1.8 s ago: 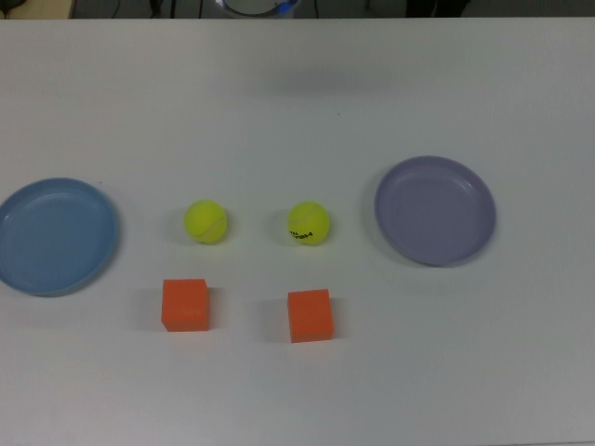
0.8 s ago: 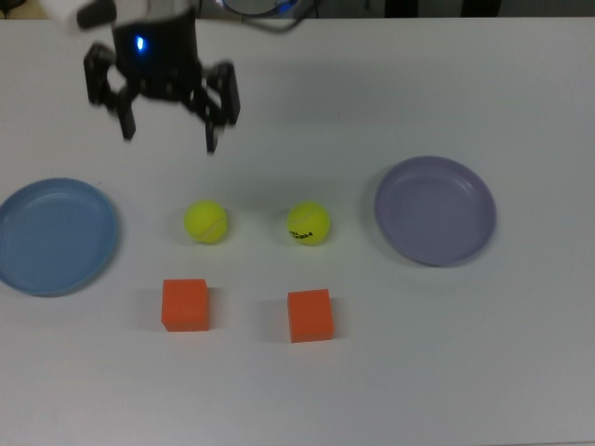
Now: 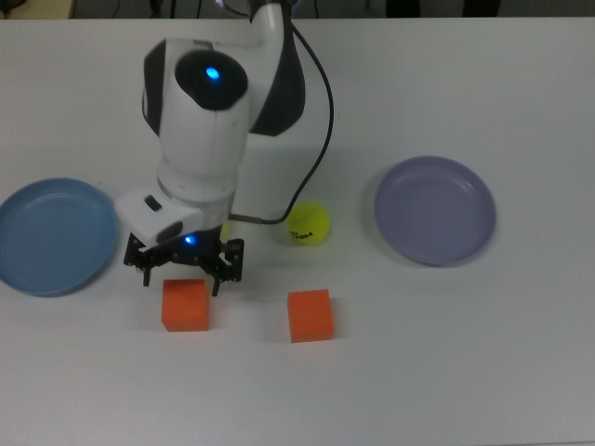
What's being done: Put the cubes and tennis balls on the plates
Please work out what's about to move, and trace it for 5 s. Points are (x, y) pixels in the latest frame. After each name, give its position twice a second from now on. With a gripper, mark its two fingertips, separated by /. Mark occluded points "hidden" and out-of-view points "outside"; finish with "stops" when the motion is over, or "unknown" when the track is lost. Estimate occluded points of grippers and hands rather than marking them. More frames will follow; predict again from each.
orange cube: (185, 305) (184, 307) (118, 265) (70, 243) (53, 227) stops
orange cube: (311, 316) (311, 316) (311, 316) (311, 316) (311, 316) (311, 316) (310, 315) (313, 314) (255, 316) (90, 291) (51, 278)
gripper: (145, 281)/(207, 291) (157, 297)/(207, 304) (108, 256)/(149, 270) (24, 215)/(66, 236) (28, 212)/(86, 240) (209, 242)/(273, 253) (267, 299)/(326, 298) (284, 313)/(326, 309) (263, 315)/(302, 317) (40, 277)/(82, 295) (34, 264)/(73, 281)

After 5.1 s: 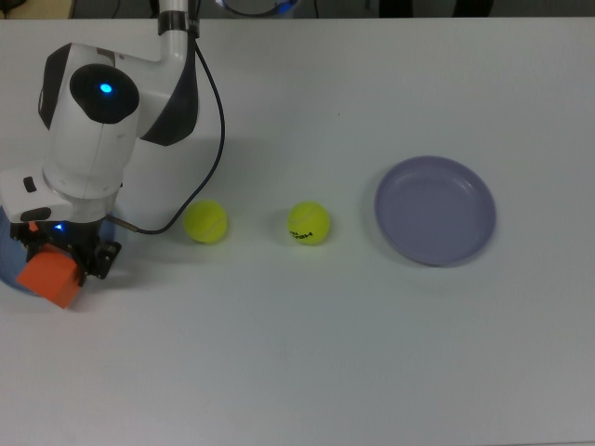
yellow tennis ball: (205, 222) (205, 222) (205, 222) (205, 222) (200, 223) (236, 225) (346, 209) (407, 199) (401, 208) stops
yellow tennis ball with black logo: (309, 223) (309, 223) (309, 223) (309, 223) (309, 223) (309, 223) (309, 223) (309, 223) (309, 223) (300, 216) (269, 201)
gripper: (30, 259)/(75, 280) (58, 233)/(118, 259) (190, 188)/(245, 203) (191, 194)/(243, 206) (169, 217)/(220, 227) (182, 226)/(221, 233) (324, 217)/(362, 214) (398, 202)/(429, 196) (388, 205)/(434, 200) (274, 224)/(325, 232) (261, 217)/(309, 224)

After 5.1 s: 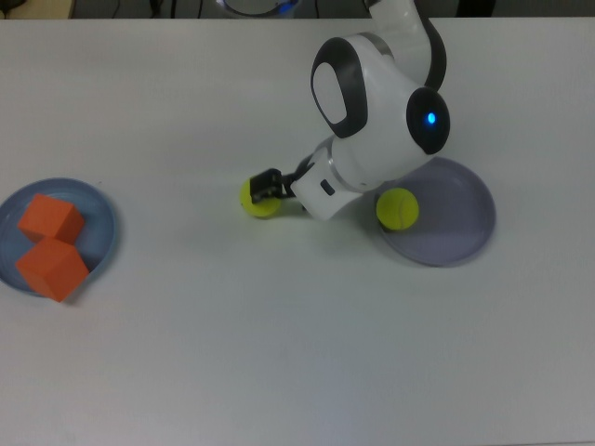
yellow tennis ball with black logo: (261, 197) (236, 188) (223, 216) (225, 241) (221, 242) (234, 253) (403, 224) (466, 199) (440, 219) (442, 234) (443, 240)
gripper: (252, 199)/(298, 206) (201, 147)/(248, 155) (179, 173)/(226, 179) (188, 212)/(236, 216) (186, 246)/(232, 248) (199, 259)/(236, 260) (367, 240)/(400, 235) (442, 217)/(468, 207) (444, 210)/(482, 196) (392, 143)/(448, 138) (252, 32)/(324, 34)

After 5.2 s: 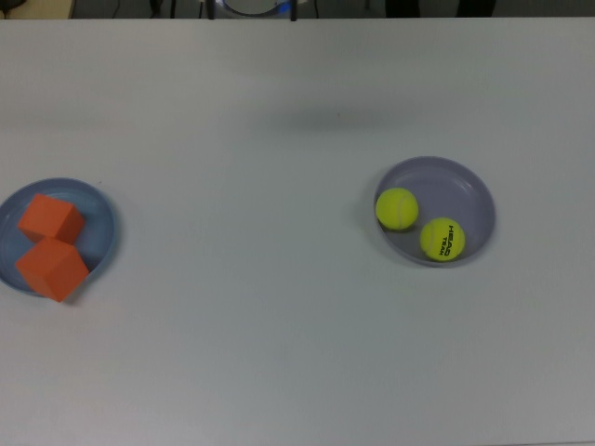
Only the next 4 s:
gripper: (211, 14)/(286, 16) (182, 15)/(257, 22) (139, 2)/(214, 16) outside/(184, 9) outside/(161, 2) outside/(155, 0) outside outside outside

